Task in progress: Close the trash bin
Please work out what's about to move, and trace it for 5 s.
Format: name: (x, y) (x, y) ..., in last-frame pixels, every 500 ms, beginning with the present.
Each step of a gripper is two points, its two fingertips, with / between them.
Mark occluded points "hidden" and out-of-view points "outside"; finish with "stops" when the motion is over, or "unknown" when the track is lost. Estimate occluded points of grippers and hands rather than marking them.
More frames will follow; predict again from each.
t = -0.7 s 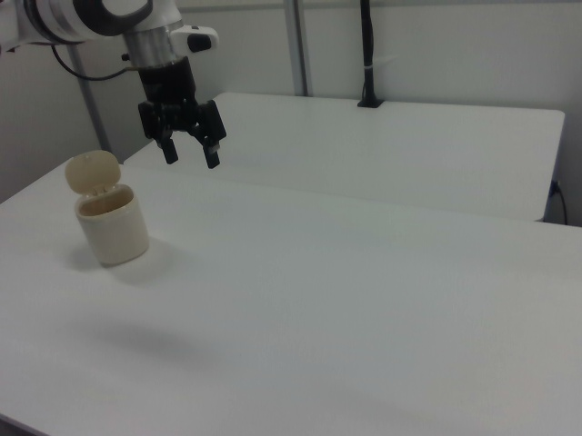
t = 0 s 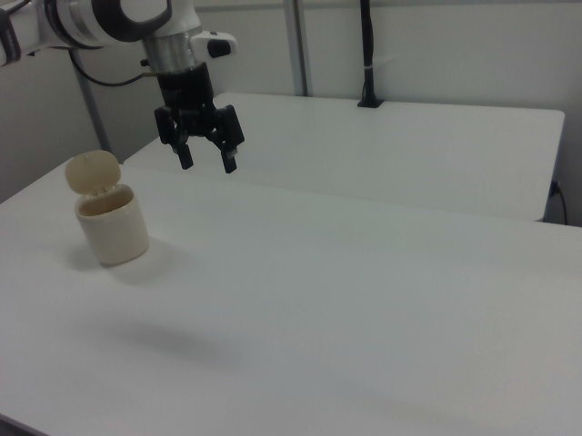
cream trash bin lid: (93, 173) (93, 173) (93, 173) (93, 173) (93, 173) (93, 173) (93, 173) (94, 174) (95, 176) (96, 180) (101, 191)
gripper: (231, 171)/(191, 168) (231, 171)/(191, 168) (228, 173)/(188, 170) (206, 180)/(187, 179) (148, 167)/(143, 167) (100, 129)/(100, 129) (76, 138)/(75, 138) (86, 153)/(86, 153) (83, 152)/(83, 152) (98, 169)/(97, 170) (97, 188)/(97, 188)

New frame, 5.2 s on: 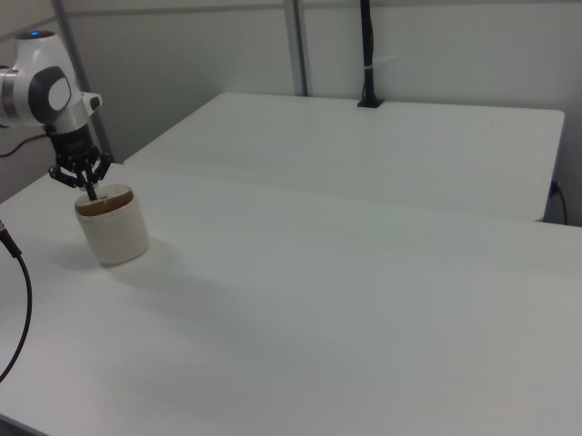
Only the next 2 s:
gripper: (94, 198)/(94, 198) (96, 211)/(96, 211) (97, 211)/(96, 211) (93, 197)/(92, 198) (168, 180)/(134, 184)

